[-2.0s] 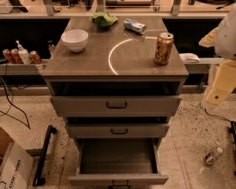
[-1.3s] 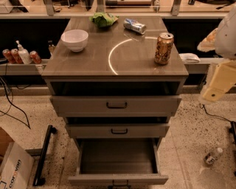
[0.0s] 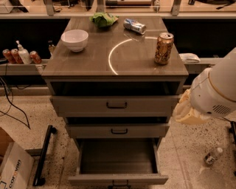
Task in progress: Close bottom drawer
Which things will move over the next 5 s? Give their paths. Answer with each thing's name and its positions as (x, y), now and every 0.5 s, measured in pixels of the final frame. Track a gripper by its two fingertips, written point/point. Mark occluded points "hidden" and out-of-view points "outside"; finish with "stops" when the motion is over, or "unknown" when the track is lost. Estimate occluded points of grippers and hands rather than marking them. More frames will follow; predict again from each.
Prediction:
robot gripper with yellow fingers: (173, 115)/(176, 119) (170, 119)/(172, 123) (157, 129)/(159, 134) (151, 137)/(153, 142) (145, 146)/(146, 150) (142, 152)/(143, 156) (136, 160)/(138, 164) (135, 165)/(137, 168) (135, 170)/(136, 173) (134, 171)/(135, 174) (132, 172)/(134, 176)

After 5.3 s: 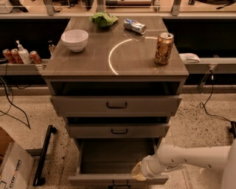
gray drawer with black handle: (118, 161) (118, 161) (118, 161) (118, 160) (118, 158) (118, 158) (118, 154) (118, 151) (118, 147) (118, 144) (118, 141)
robot gripper with yellow fingers: (131, 173)/(133, 176) (132, 177)/(133, 180) (133, 180)/(134, 183) (134, 181)/(135, 184) (134, 180)/(135, 183) (133, 178)/(134, 181) (133, 175)/(134, 178) (133, 168)/(134, 171) (133, 161)/(135, 164) (136, 156)/(134, 164) (143, 149)/(131, 171)

